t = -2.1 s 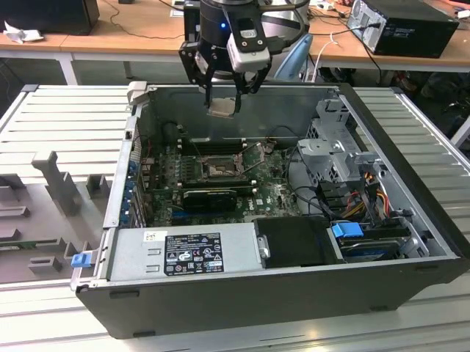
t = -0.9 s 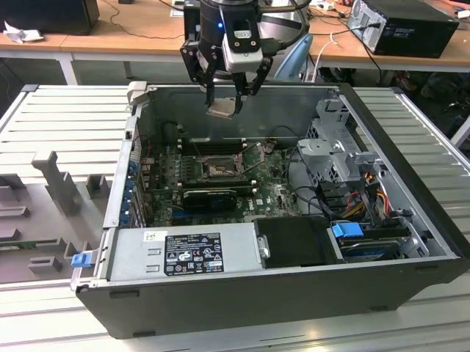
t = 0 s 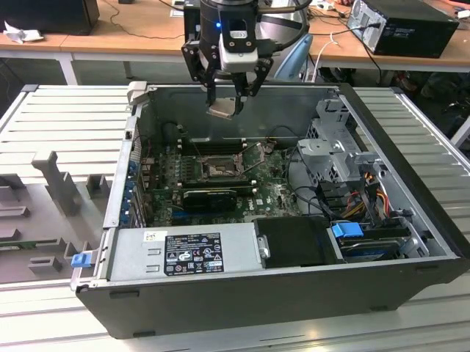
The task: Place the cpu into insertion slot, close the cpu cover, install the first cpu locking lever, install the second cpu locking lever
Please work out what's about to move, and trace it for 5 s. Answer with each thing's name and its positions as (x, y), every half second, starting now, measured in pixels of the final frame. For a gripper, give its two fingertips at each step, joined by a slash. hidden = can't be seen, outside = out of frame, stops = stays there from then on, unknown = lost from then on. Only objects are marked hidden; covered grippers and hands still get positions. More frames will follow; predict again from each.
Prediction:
gripper: (237, 113)/(213, 106) (237, 114)/(214, 106) (237, 115)/(216, 106) (237, 116)/(217, 106) (237, 117)/(218, 106) (237, 117)/(219, 106) (237, 118)/(220, 106) (237, 119)/(222, 107) (237, 121)/(223, 107) (236, 122)/(225, 108) (235, 124)/(227, 109)

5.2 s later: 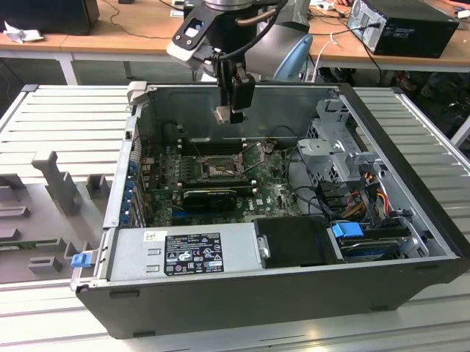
square silver CPU: (229, 114) (231, 115) (231, 117) (231, 118) (230, 119) (230, 120) (230, 122) (229, 123) stops
gripper: (235, 124)/(228, 109) (234, 126)/(230, 111) (232, 127)/(232, 112) (231, 129)/(234, 114) (230, 129)/(234, 114) (230, 131)/(234, 115) (229, 133)/(234, 118) (230, 134)/(232, 119) stops

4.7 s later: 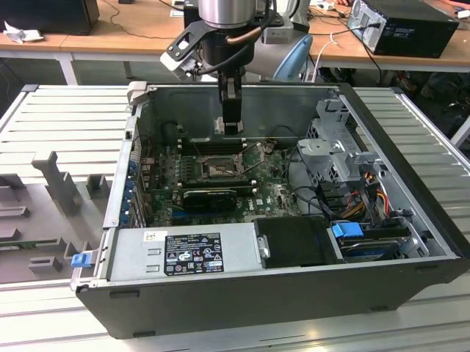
square silver CPU: (229, 125) (229, 127) (228, 128) (228, 129) (228, 134) (228, 138) (227, 140) (227, 143) (227, 147) (226, 150) (226, 153)
gripper: (231, 136)/(229, 120) (231, 137)/(229, 122) (231, 139)/(229, 123) (231, 140)/(229, 124) (230, 145)/(228, 129) (230, 149)/(227, 134) (230, 151)/(227, 136) (230, 155)/(227, 139) (229, 159)/(226, 144) (229, 162)/(226, 146) (229, 163)/(226, 147)

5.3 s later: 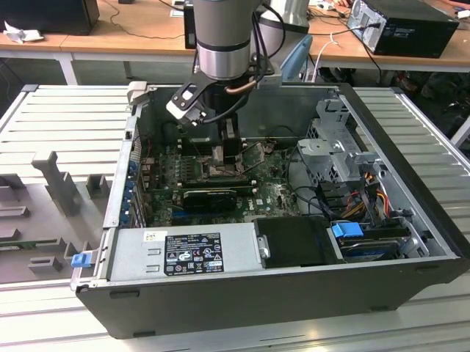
square silver CPU: (225, 155) (224, 157) (224, 159) (223, 162) (222, 164) stops
gripper: (229, 165)/(226, 149) (228, 167)/(225, 152) (226, 168)/(224, 153) (225, 171)/(223, 156) (223, 173)/(221, 158) stops

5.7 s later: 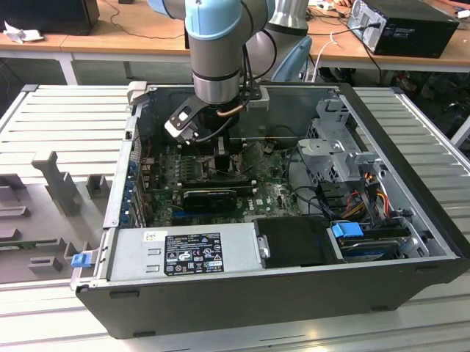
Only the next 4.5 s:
gripper: (222, 176)/(221, 161) (222, 176)/(221, 161) (222, 177)/(221, 160) (222, 175)/(221, 157) (222, 170)/(221, 159) (222, 164)/(222, 163) (222, 162)/(222, 162) (223, 160)/(223, 160) stops

